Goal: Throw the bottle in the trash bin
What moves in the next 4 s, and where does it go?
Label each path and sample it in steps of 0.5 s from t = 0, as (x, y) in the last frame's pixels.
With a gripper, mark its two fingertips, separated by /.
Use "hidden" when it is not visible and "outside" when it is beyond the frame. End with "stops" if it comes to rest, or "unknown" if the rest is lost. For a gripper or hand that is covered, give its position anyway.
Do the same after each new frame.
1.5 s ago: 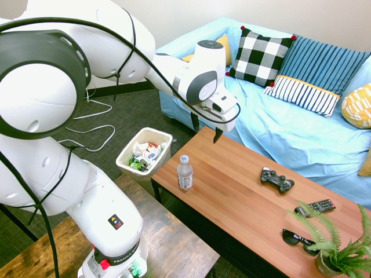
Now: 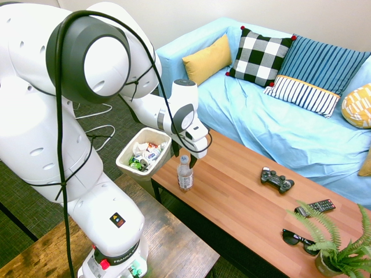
clear plastic water bottle: (185, 174) (185, 174) (185, 173) (183, 163) (181, 153) (160, 123) (147, 124) (144, 132) (143, 141)
gripper: (192, 165)/(179, 154) (190, 169)/(177, 158) (189, 168)/(177, 158) (188, 166)/(181, 159) (182, 149)/(177, 146) (156, 109)/(151, 107) (139, 115)/(135, 114) (142, 122)/(138, 122) (143, 123)/(138, 122)

